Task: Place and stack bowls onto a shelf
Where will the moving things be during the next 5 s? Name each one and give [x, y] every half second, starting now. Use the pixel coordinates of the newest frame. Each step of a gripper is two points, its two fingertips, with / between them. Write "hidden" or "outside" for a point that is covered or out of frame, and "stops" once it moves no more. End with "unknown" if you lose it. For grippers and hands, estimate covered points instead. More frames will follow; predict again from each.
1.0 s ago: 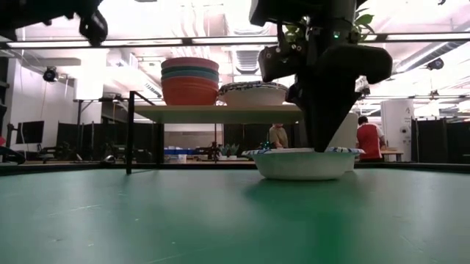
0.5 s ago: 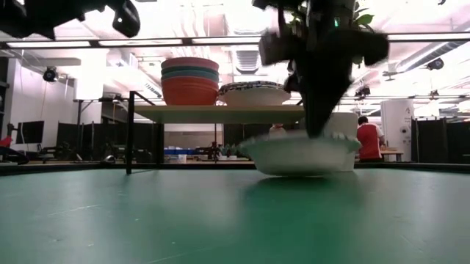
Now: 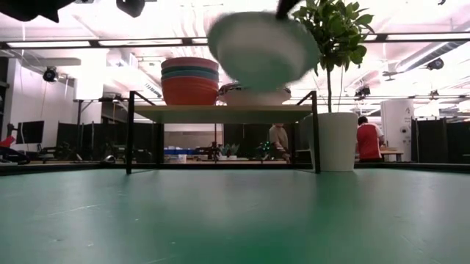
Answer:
white paper bowl with patterned rim: [263, 51] [256, 34] [257, 73] [255, 86] [255, 90] stops
robot's left gripper: outside outside outside outside outside outside outside [97, 11]/[97, 11] [96, 22]/[96, 22] [95, 22]/[95, 22] [98, 33]/[98, 33]
robot's right gripper: [276, 24]/[276, 24] [266, 13]/[266, 13] [264, 60]/[264, 60] [263, 61]/[263, 60] [261, 62]/[261, 62] [281, 49]/[281, 49] [314, 53]/[314, 53] [329, 57]/[329, 57] [353, 55]/[353, 55] [376, 47]/[376, 47] [383, 17]/[383, 17]

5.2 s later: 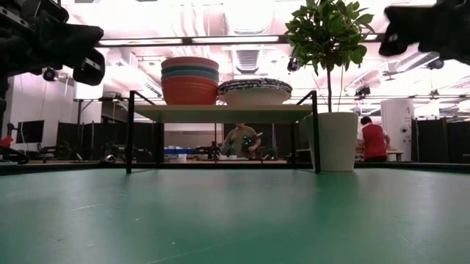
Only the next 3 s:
robot's right gripper: [378, 24]/[378, 24] [388, 96]/[388, 96] [386, 59]/[386, 59] [366, 75]/[366, 75] [365, 79]/[365, 79] stops

